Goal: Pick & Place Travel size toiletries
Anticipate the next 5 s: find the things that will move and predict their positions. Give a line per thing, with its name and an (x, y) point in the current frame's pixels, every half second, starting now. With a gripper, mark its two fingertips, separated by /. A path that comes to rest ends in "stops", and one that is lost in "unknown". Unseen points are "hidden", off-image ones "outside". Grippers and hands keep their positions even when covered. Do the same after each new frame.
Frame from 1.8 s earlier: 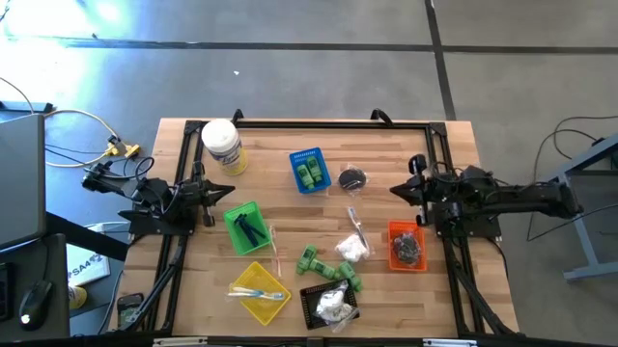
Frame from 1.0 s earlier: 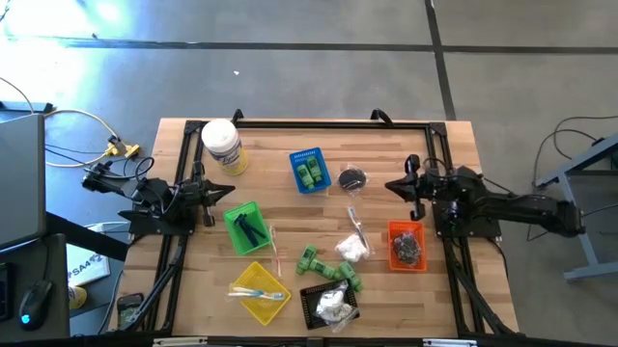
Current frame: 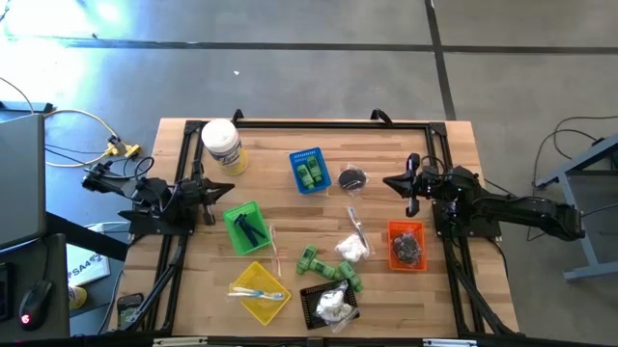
robot's left gripper: (235, 186)/(235, 186) (235, 191)/(235, 191) (241, 191)/(241, 191) (257, 187)/(257, 187) (311, 176)/(311, 176) (346, 176)/(344, 186) (347, 175)/(343, 189) (345, 175)/(340, 188) (344, 173)/(340, 184) (345, 178)/(345, 178) (352, 177)/(352, 177)

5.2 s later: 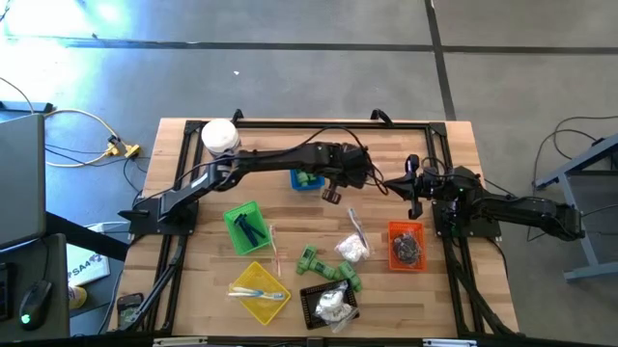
clear bag with black round pad: hidden hidden (328, 193) (285, 181) (273, 185) (297, 202) (323, 216) (336, 219) stops
robot's left gripper: (348, 177)/(348, 177) (330, 179)/(330, 179) (308, 192)/(308, 192) (262, 186)/(262, 186) (257, 198)/(257, 198) (280, 215)/(280, 215) (307, 225)/(307, 225) (318, 227)/(318, 227) (316, 227)/(316, 227) (316, 227)/(316, 227) (317, 225)/(311, 235)
robot's right gripper: (384, 183)/(384, 183) (383, 181)/(383, 181) (381, 183)/(381, 179) (381, 183)/(382, 179) (381, 184)/(382, 180) (378, 188)/(379, 179) (368, 204)/(370, 185) (352, 220)/(350, 201) (344, 226)/(341, 211) (343, 222)/(343, 220) (342, 218)/(342, 217)

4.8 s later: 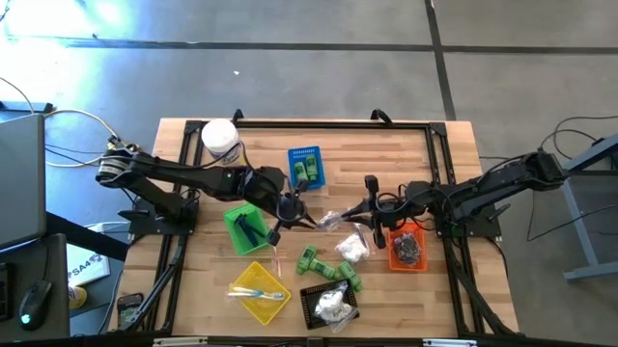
clear bag with black round pad: (334, 220) (332, 220) (331, 221) (330, 214) (358, 199) (385, 189) (416, 228) (410, 244) stops
robot's left gripper: (316, 226)/(315, 229) (311, 214)/(299, 237) (264, 179)/(263, 196) (256, 184)/(256, 184) (256, 190)/(256, 190) stops
robot's right gripper: (342, 218)/(342, 217) (342, 217)/(342, 217) (342, 217)/(342, 217) (341, 214)/(341, 213) (366, 197)/(366, 196) (393, 191)/(393, 191) (421, 224)/(421, 223) (417, 238)/(417, 238) (413, 241)/(413, 241) (412, 243)/(416, 234) (409, 233)/(413, 222)

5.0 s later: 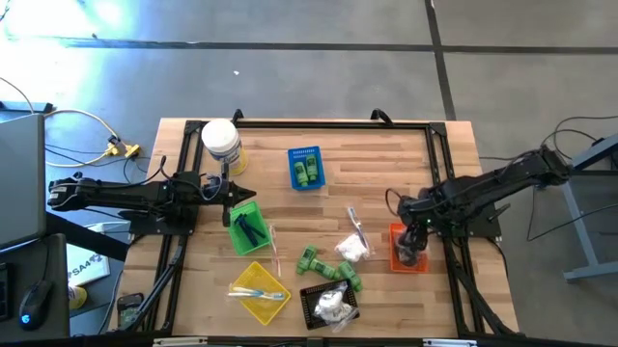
robot's right gripper: (409, 233)/(413, 222) (390, 209)/(393, 198) (378, 190)/(378, 189) (374, 179)/(374, 179) (365, 182)/(365, 182) (363, 182)/(363, 182) (337, 200)/(337, 200) (313, 220)/(312, 215) (317, 258)/(306, 246) stops

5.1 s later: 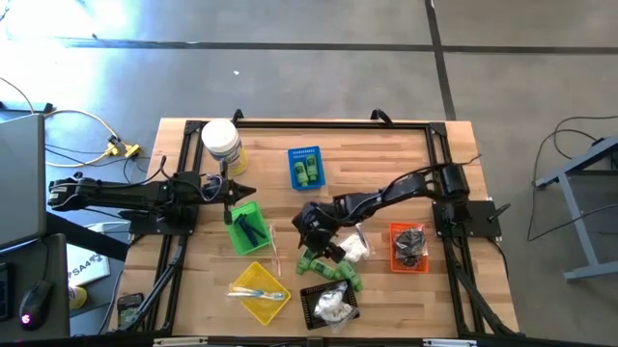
small green bottle: (306, 259) (302, 258) (301, 255) (299, 228) (295, 219) (295, 217) (295, 215) (296, 209) (297, 194) (299, 163) (304, 166)
robot's left gripper: (256, 190)/(256, 190) (256, 191)/(256, 191) (256, 191)/(256, 191) (257, 189)/(257, 189) (277, 198)/(277, 207) (296, 203)/(297, 222) (300, 204)/(301, 219) (300, 212)/(300, 216) (300, 195)/(300, 199) (299, 157)/(301, 160) (304, 166)/(307, 167)
robot's right gripper: (311, 260)/(300, 249) (312, 261)/(301, 251) (308, 254)/(301, 248) (307, 228)/(301, 220) (304, 217)/(298, 210) (304, 214)/(298, 208) (304, 213)/(298, 207) (304, 210)/(298, 202) (323, 209)/(319, 197) (345, 199)/(344, 192) (354, 198)/(353, 193)

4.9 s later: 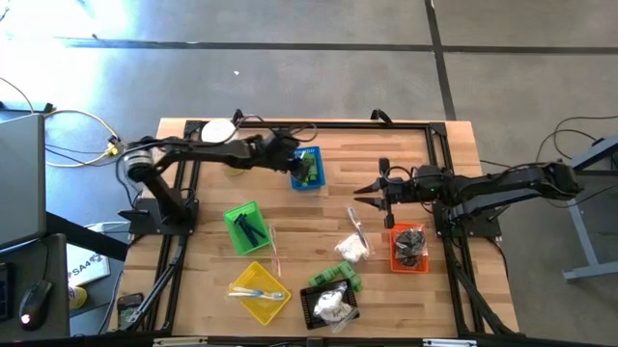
robot's left gripper: (303, 164)/(306, 166) (309, 166)/(313, 167) (304, 164)/(314, 169) (301, 154)/(312, 163) (272, 161)/(275, 171) (251, 181)/(251, 182) (252, 186)/(252, 187) stops
robot's right gripper: (354, 198)/(353, 193) (354, 199)/(353, 195) (354, 199)/(353, 195) (354, 199)/(353, 195) (354, 202)/(353, 198) (350, 205)/(350, 201) (343, 199)/(343, 196) (344, 193)/(344, 191) (346, 200)/(346, 199) (351, 211)/(351, 209) (352, 198)/(352, 198)

